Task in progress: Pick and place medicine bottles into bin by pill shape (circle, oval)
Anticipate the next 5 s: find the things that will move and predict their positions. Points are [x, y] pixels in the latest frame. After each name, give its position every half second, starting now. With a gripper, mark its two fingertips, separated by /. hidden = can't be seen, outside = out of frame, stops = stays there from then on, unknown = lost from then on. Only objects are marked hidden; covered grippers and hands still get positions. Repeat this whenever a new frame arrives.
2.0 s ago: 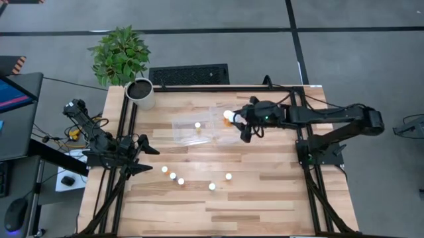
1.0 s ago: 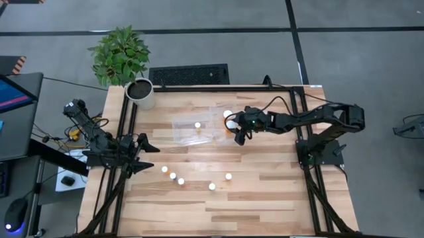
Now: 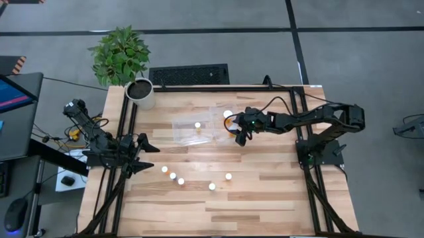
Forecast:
small orange pill bottle: [229, 178] [229, 178] [229, 178] hidden hidden hidden hidden hidden hidden hidden [225, 168]
robot's right gripper: [229, 131]/[233, 122] [227, 128]/[230, 118] [232, 166]/[231, 154] [227, 179]/[226, 168] [226, 180]/[225, 168] [227, 181]/[226, 170] [228, 180]/[228, 170] [229, 178]/[228, 172] [228, 178]/[228, 173] [228, 176]/[227, 171] [225, 172]/[225, 167]

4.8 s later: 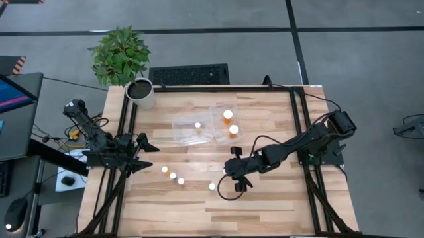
small orange pill bottle: [226, 173] [224, 156] [227, 123] [222, 121] [219, 123] stops
robot's right gripper: [225, 175]/[225, 170] [224, 157]/[223, 152] [225, 124]/[226, 119] [220, 122]/[221, 118] [218, 122]/[219, 118] [217, 122]/[218, 118] [217, 123]/[219, 118] [217, 122]/[219, 115] [223, 115]/[225, 107] [227, 138]/[226, 129] [230, 159]/[228, 149]

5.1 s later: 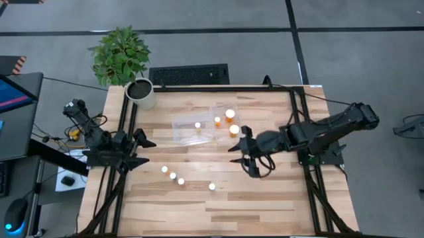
robot's right gripper: [230, 162]/[229, 152] [228, 174]/[227, 165] [213, 176]/[213, 165] [192, 172]/[191, 159] [176, 176]/[174, 164] [171, 178]/[171, 166] [171, 178]/[171, 166] [171, 179]/[172, 167] stops

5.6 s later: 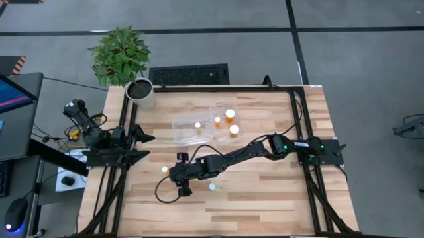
robot's right gripper: [172, 180]/[172, 172] [172, 178]/[172, 173] [178, 171]/[178, 165] [218, 135]/[220, 129] [223, 123]/[225, 118] [218, 125]/[220, 121] [219, 128]/[221, 124] stops

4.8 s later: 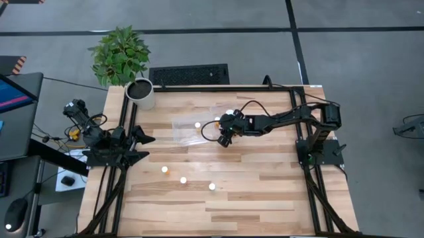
small white-capped pill bottle: [212, 188] [212, 188] [212, 188] [212, 188] [212, 188] [212, 188] [212, 188] [212, 187] [212, 185] [210, 182] [201, 166]
robot's right gripper: [219, 129]/[222, 125] [219, 131]/[222, 125] [228, 123]/[232, 116] [246, 145]/[248, 137] [243, 160]/[245, 152] [232, 173]/[233, 161] [214, 190]/[213, 177] [210, 192]/[210, 179] [210, 186]/[210, 178] [210, 185]/[210, 180] [202, 174]/[201, 168]

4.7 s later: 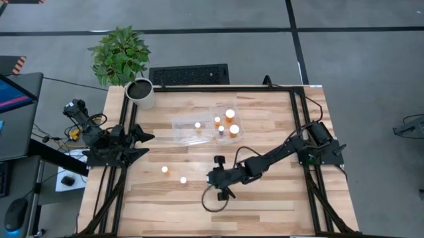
small white-capped pill bottle: [209, 180] [195, 156] [193, 129] [190, 127] [189, 122] [189, 124] hidden hidden hidden hidden hidden
robot's right gripper: [209, 182]/[208, 177] [196, 162]/[196, 156] [189, 131]/[189, 126] [188, 131]/[188, 126] [186, 124]/[187, 119] [186, 126]/[187, 121] [187, 127]/[188, 122] [189, 128]/[190, 123] [189, 127]/[190, 122] stops

